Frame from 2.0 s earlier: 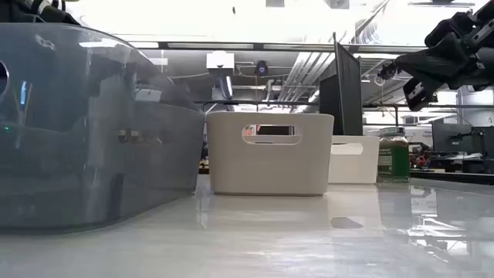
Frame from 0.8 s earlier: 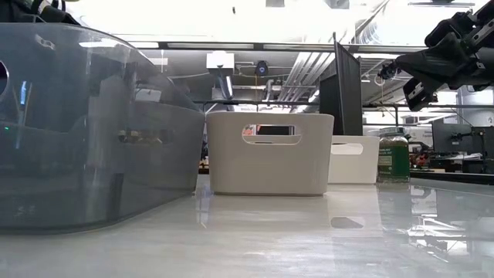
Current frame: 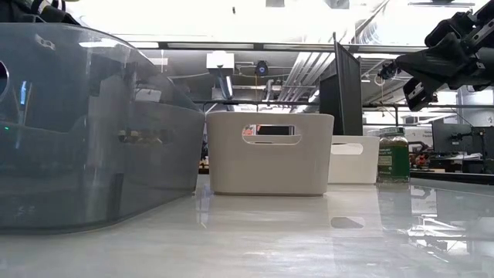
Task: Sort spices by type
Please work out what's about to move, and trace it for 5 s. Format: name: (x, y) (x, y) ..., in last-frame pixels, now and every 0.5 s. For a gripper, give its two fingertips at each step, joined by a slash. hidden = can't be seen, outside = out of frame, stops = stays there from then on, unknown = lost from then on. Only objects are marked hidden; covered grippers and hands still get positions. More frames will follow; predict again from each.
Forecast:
robot's right gripper: (396, 64)/(396, 64) (396, 64)/(396, 65) (396, 64)/(396, 64) (396, 64)/(396, 64) (396, 64)/(396, 64) (396, 64)/(396, 64) (393, 66)/(393, 66) outside (381, 65)/(400, 74) (379, 117)/(407, 115) (376, 124)/(401, 124)

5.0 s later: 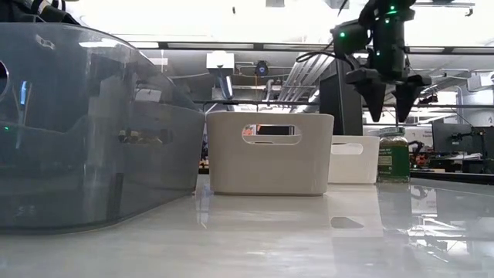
clear spice jar with green label: (394, 154) (394, 154) (394, 154) (383, 134) (354, 84) (335, 126) (332, 148) (332, 154) stops
robot's right gripper: (376, 124)/(401, 124) (381, 143)/(406, 144) (380, 144)/(401, 144) (387, 144)/(402, 144) (361, 69)/(373, 76) (336, 116)/(337, 118) (330, 138)/(325, 137) (332, 138)/(327, 137) (336, 138)/(330, 137) (334, 121)/(327, 120) (270, 55)/(274, 70)

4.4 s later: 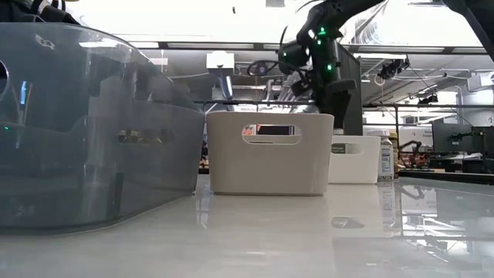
green-labelled spice bottle: hidden hidden hidden hidden hidden hidden hidden hidden hidden (270, 79) (294, 111)
robot's left gripper: (123, 59)/(123, 59) (123, 59)/(123, 59) outside outside (139, 76)/(153, 71) (136, 115)/(158, 113) (138, 133)/(160, 134) (142, 137)/(158, 138) (174, 118)/(186, 114) (265, 58)/(271, 52) (298, 102)/(300, 102)
robot's right gripper: (337, 127)/(329, 127) (288, 76)/(291, 85) (254, 19)/(255, 43) (269, 17)/(269, 44) outside/(306, 4) outside/(339, 5) outside/(337, 20) outside/(333, 17) outside/(331, 15) outside/(319, 0) outside

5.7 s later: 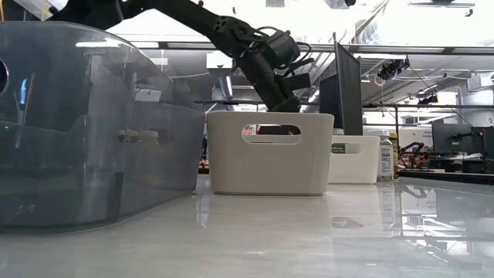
robot's left gripper: (299, 127)/(303, 131) (301, 115)/(306, 118) (283, 108)/(285, 108) (287, 126)/(287, 126) (293, 131)/(293, 131) (301, 126)/(301, 126) (293, 131)/(293, 131) (294, 142)/(294, 142) (303, 134)/(303, 134) (294, 138)/(294, 138) (271, 83)/(271, 83)
robot's right gripper: outside outside outside outside outside outside outside outside outside outside outside/(327, 3)

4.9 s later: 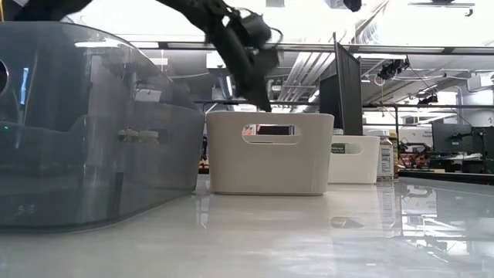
robot's left gripper: (270, 104)/(270, 104) outside outside outside outside outside outside outside outside outside outside
robot's right gripper: outside outside outside outside outside outside outside outside outside outside (321, 74)/(332, 78)

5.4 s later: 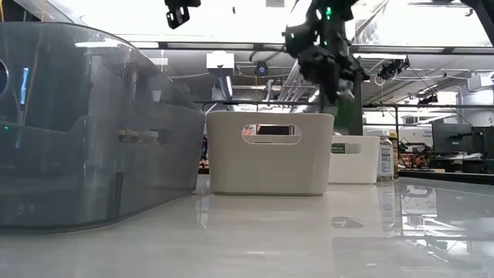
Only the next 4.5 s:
green-labelled spice bottle: (340, 105) (334, 137) (331, 146) (329, 148) stops
robot's left gripper: outside (210, 11)/(210, 11) outside (192, 6)/(192, 6) (193, 8)/(193, 8) (195, 11)/(195, 11) stops
robot's right gripper: (334, 105)/(346, 109) (324, 139)/(338, 142) (319, 142)/(338, 145) (318, 135)/(338, 140) (315, 98)/(332, 106) (308, 125)/(308, 125) (312, 129)/(312, 129) (298, 121)/(298, 121) (310, 129)/(310, 129) (314, 131)/(314, 131)

